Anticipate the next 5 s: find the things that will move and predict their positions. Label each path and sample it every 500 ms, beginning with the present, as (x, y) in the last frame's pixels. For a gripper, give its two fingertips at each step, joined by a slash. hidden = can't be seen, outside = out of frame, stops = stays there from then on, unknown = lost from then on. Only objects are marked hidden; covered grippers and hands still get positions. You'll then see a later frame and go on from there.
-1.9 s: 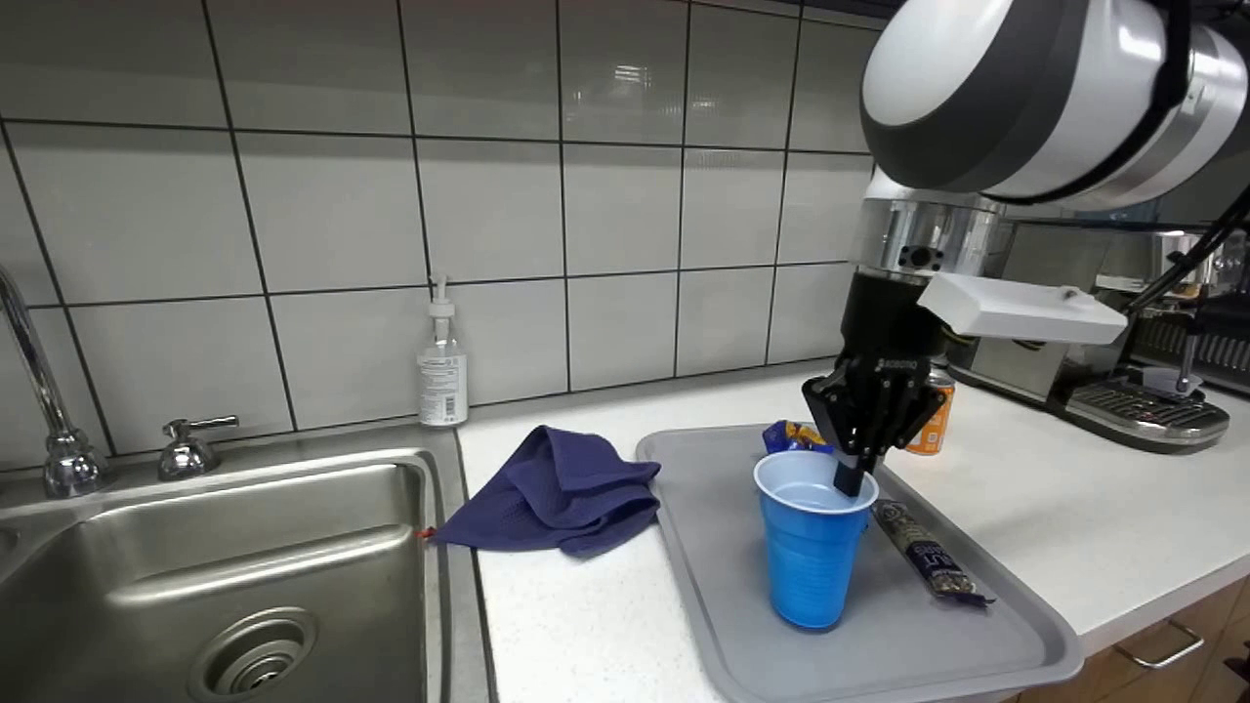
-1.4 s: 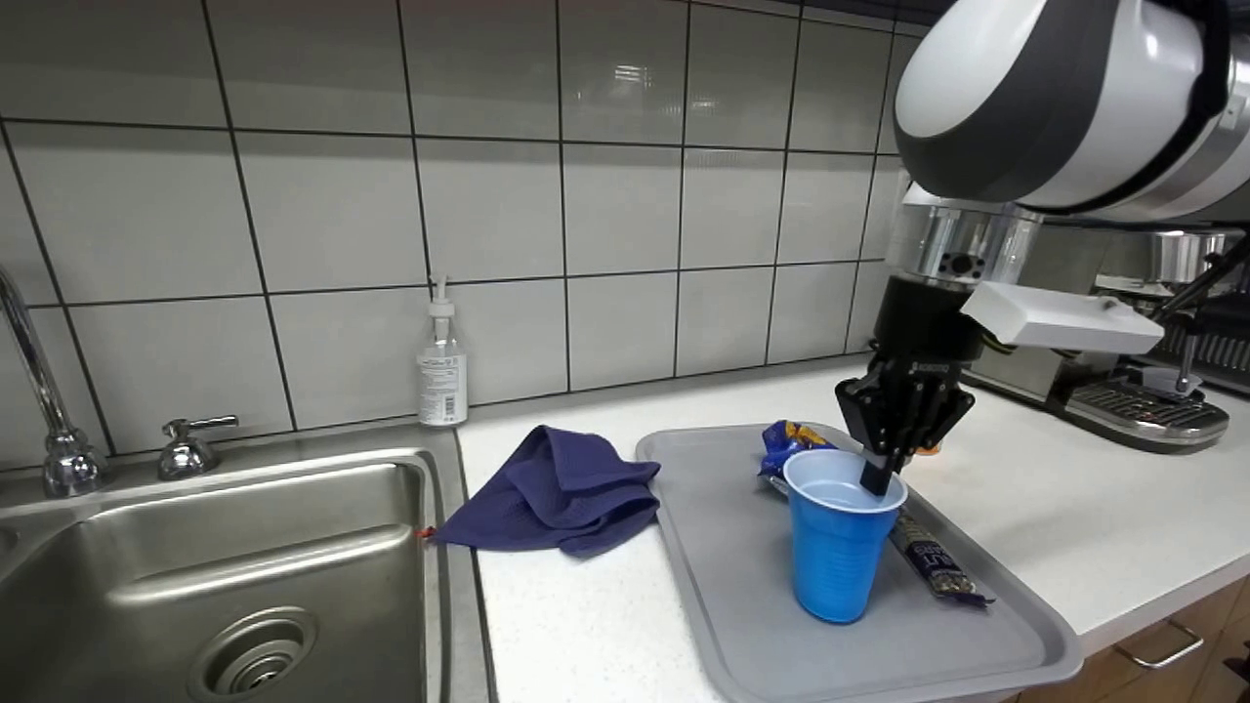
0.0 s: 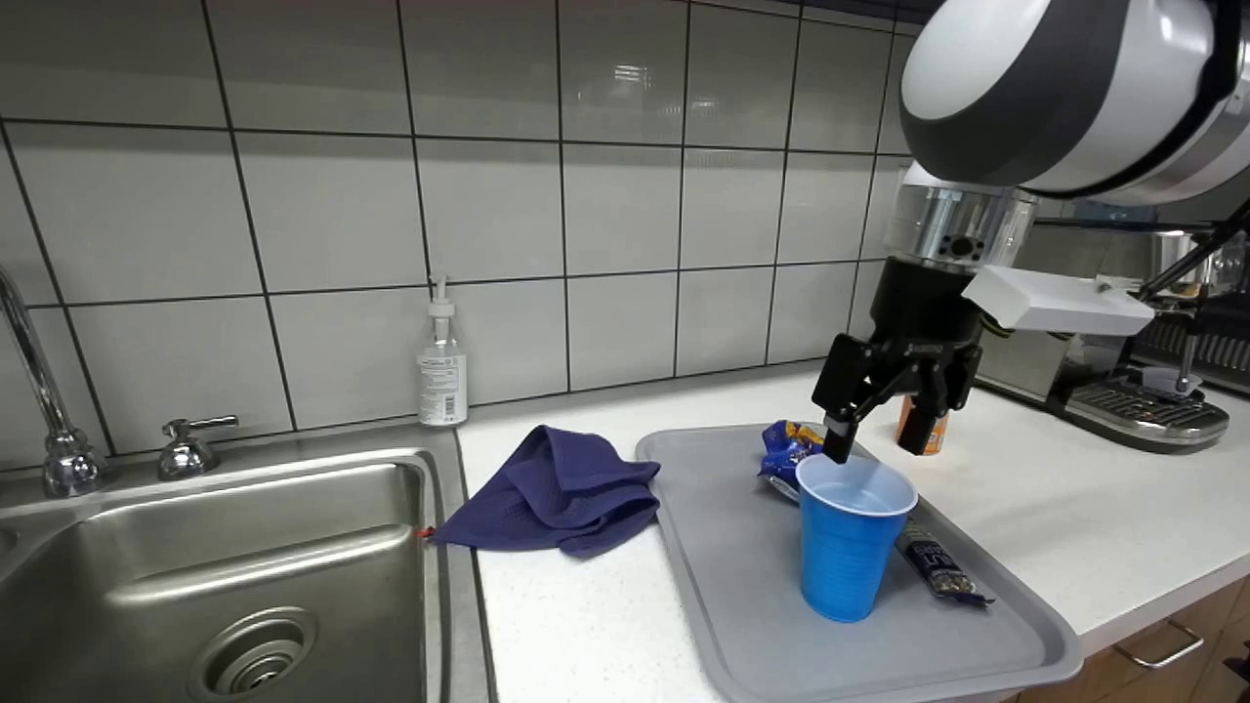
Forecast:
gripper: (904, 448)/(838, 459) (859, 402)/(799, 418) (793, 373)/(733, 389) (732, 376)/(671, 396) (696, 394)/(635, 415) (695, 395)/(635, 416) (687, 412)/(627, 435) (663, 428)/(604, 451) (643, 431)/(586, 454) (623, 438)/(568, 462) (607, 452)/(553, 479)

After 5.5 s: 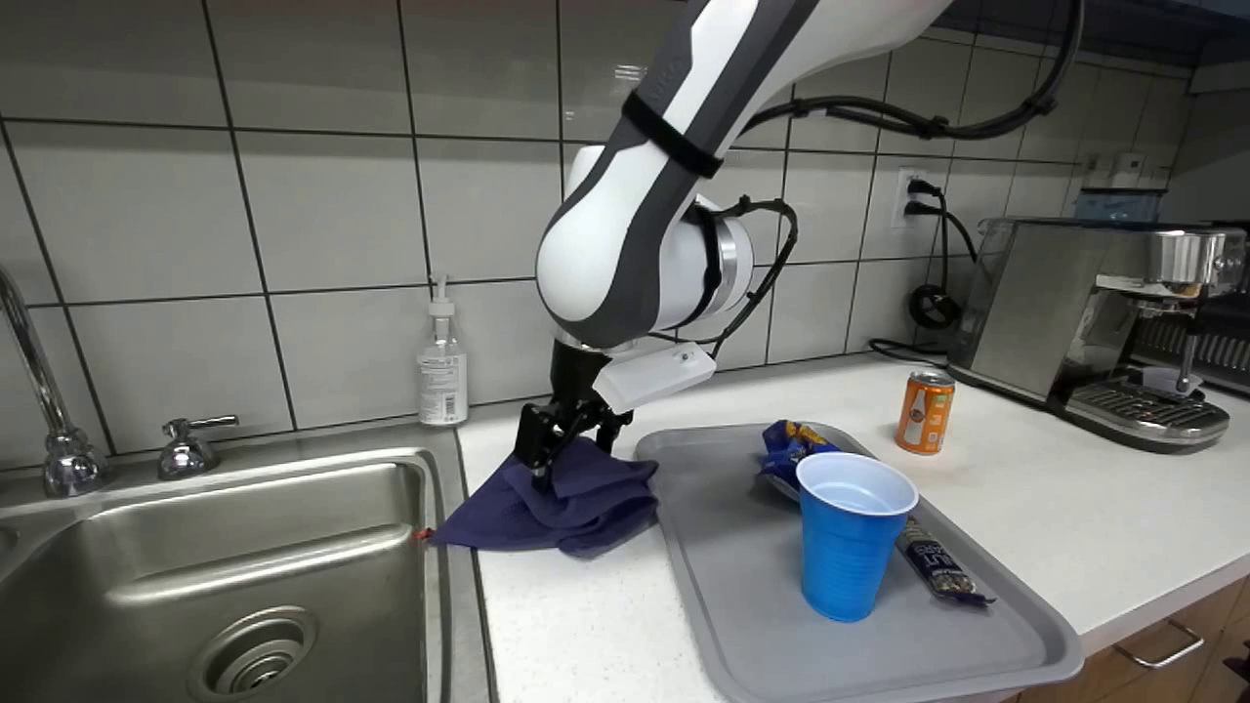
dark blue cloth: (555, 500) (553, 502) (553, 502) (547, 504) (539, 506) (534, 502) (537, 492) (548, 479) (572, 463) (617, 455) (664, 447)
gripper: (597, 458)/(544, 490) (591, 467)/(539, 501) (599, 473)/(547, 507) (588, 485)/(556, 507) (573, 495)/(568, 498) (567, 484)/(562, 487) (566, 463)/(562, 466) (576, 445)/(571, 447) (597, 426)/(592, 428) (638, 416)/(633, 418) (687, 407)/(681, 408)

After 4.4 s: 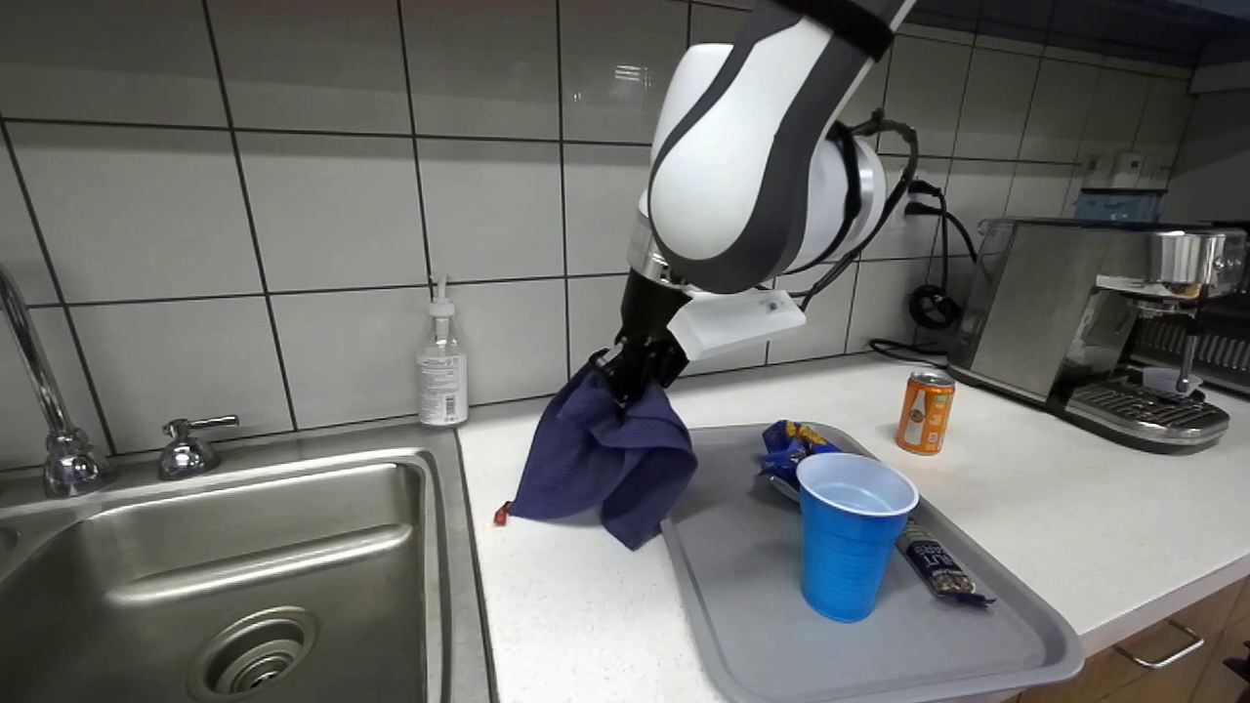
dark blue cloth: (607, 457) (655, 447) (699, 447) (707, 449) (714, 452) (719, 456) (719, 467) (720, 473) stops
gripper: (628, 418)/(623, 421) (677, 407)/(672, 409) (721, 405)/(716, 406) (751, 400)/(746, 402) (751, 402)/(745, 403) (709, 429)/(703, 430) (710, 451)/(704, 453) (729, 463)/(723, 464) (732, 460)/(706, 465) (740, 432)/(679, 446) (731, 401)/(666, 415)

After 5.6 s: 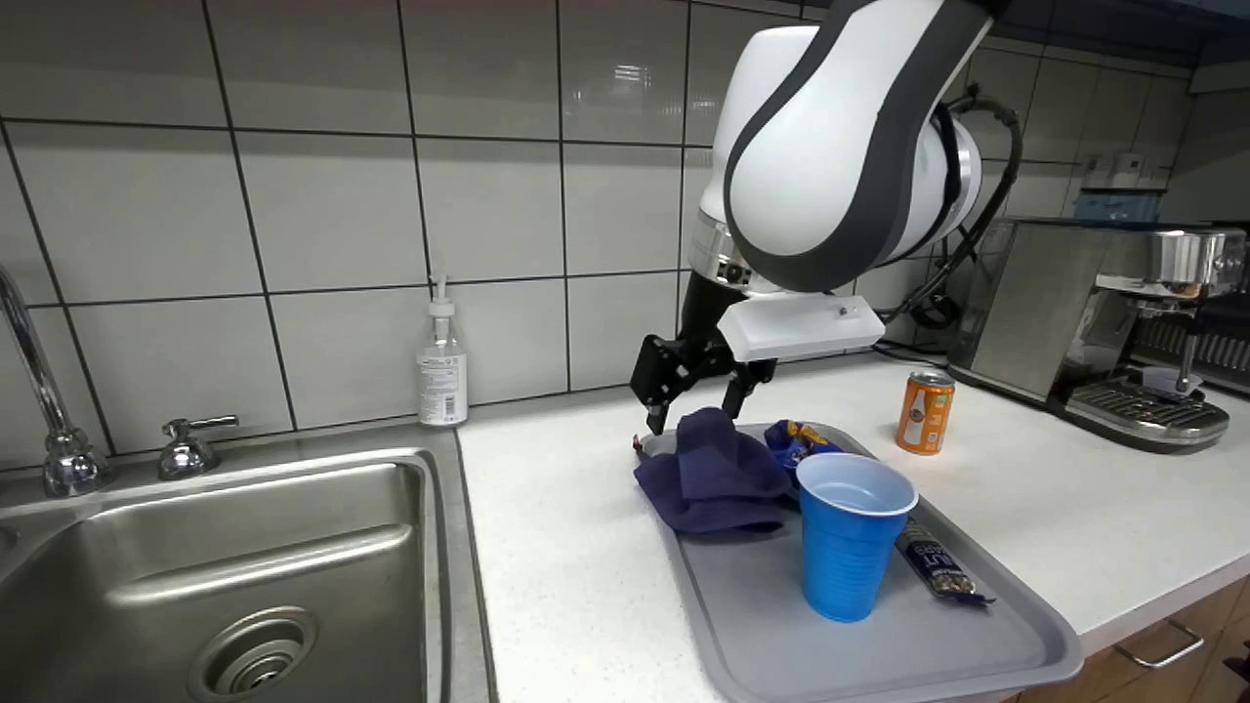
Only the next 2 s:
gripper: (724, 412)/(657, 430) (739, 407)/(674, 432) (776, 411)/(710, 442) (835, 403)/(764, 436) (867, 385)/(792, 419)

